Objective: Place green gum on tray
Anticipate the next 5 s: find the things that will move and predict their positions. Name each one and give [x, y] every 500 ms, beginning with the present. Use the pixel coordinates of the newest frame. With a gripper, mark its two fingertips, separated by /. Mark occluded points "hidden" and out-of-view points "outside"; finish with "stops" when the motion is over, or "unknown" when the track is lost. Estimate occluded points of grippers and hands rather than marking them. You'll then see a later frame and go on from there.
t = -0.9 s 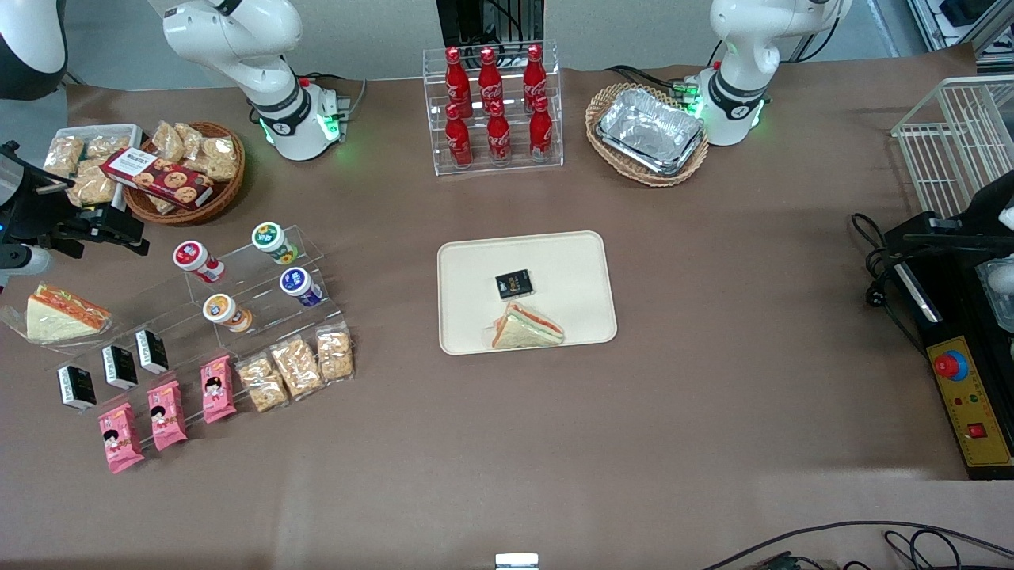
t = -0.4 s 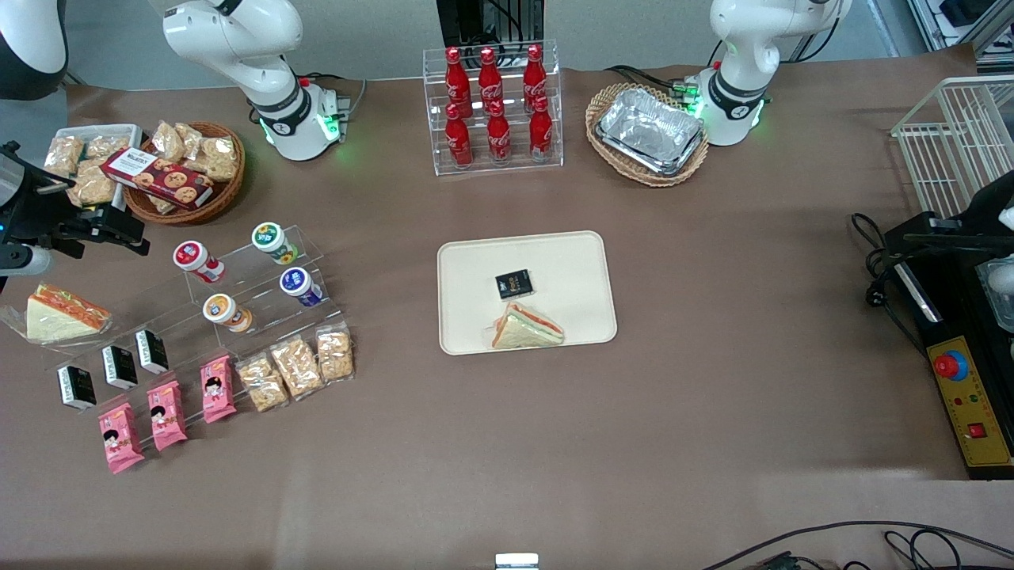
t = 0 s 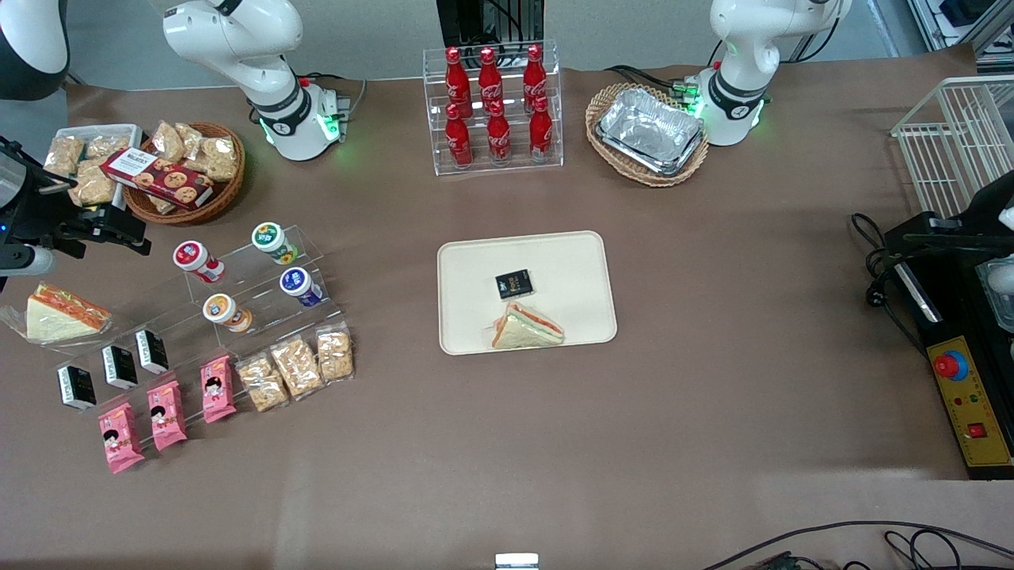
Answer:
gripper: [87, 252]/[147, 249] [116, 241]/[174, 237] [132, 214]/[189, 210] [175, 192]/[228, 188] [186, 199]/[238, 195] [219, 225]/[266, 223] [234, 230]/[279, 229] [247, 231]/[290, 229] [252, 233]/[294, 232] [265, 235]/[291, 234] [261, 235]/[287, 234]

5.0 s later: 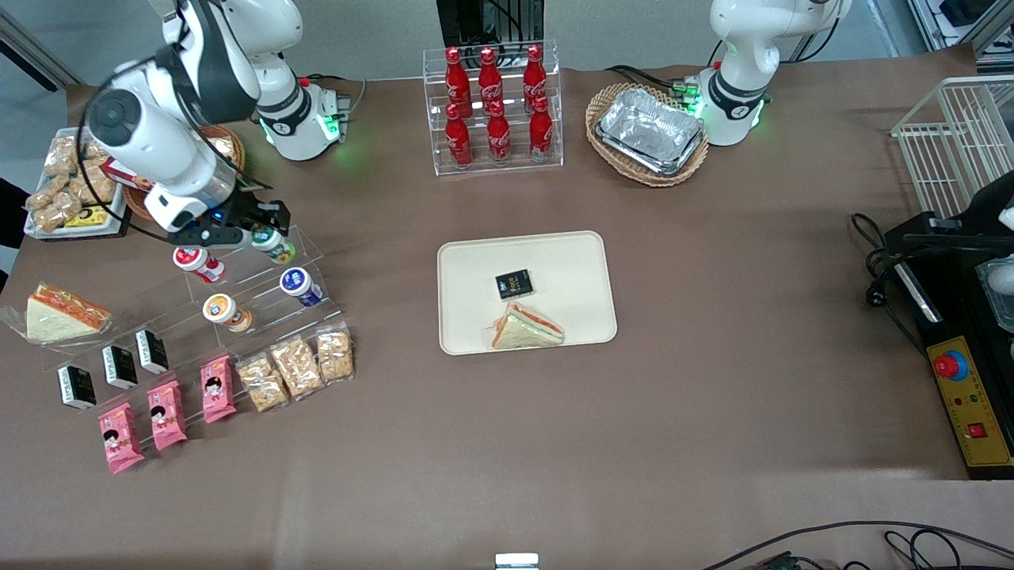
green-lidded gum bottle: [272, 244] [236, 211] [314, 193] [412, 215] [447, 240] [459, 257] stops
gripper: [260, 233]/[285, 232] [218, 198]/[248, 196] [304, 173]/[337, 174] [405, 196]/[434, 200] [446, 229]/[472, 233] [450, 244]/[474, 248] [449, 250]/[472, 253] [442, 250]/[479, 254] [431, 253]/[471, 258] [342, 250]/[392, 255] [198, 283]/[252, 282]

